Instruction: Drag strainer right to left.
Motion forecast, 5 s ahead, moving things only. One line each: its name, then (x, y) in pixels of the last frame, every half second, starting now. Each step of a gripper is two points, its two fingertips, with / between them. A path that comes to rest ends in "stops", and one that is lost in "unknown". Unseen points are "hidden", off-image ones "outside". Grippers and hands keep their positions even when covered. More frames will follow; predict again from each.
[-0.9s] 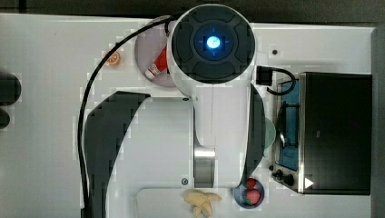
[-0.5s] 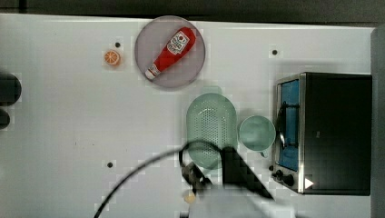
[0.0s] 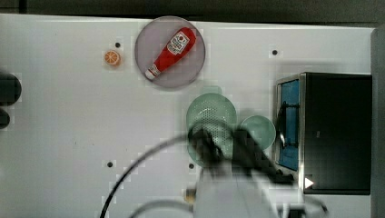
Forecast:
green oval strainer: (211, 131) (211, 131) (211, 131) (211, 131) (199, 129) (185, 131) (162, 134) (139, 137) (113, 137) (97, 135) (87, 131)
gripper: (232, 177)/(206, 141) (211, 148)/(204, 120) (205, 146)/(201, 121) (200, 145)/(199, 121) (181, 142)/(178, 118) (166, 144)/(164, 120) (144, 147)/(144, 122) (119, 149)/(120, 125) (99, 147)/(100, 124) (84, 148)/(84, 124) (73, 142)/(73, 118)

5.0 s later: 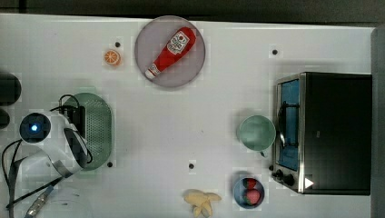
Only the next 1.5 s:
gripper: (73, 142)/(73, 118) (76, 145)/(76, 121) (89, 143)/(84, 117) (149, 108)/(134, 68)

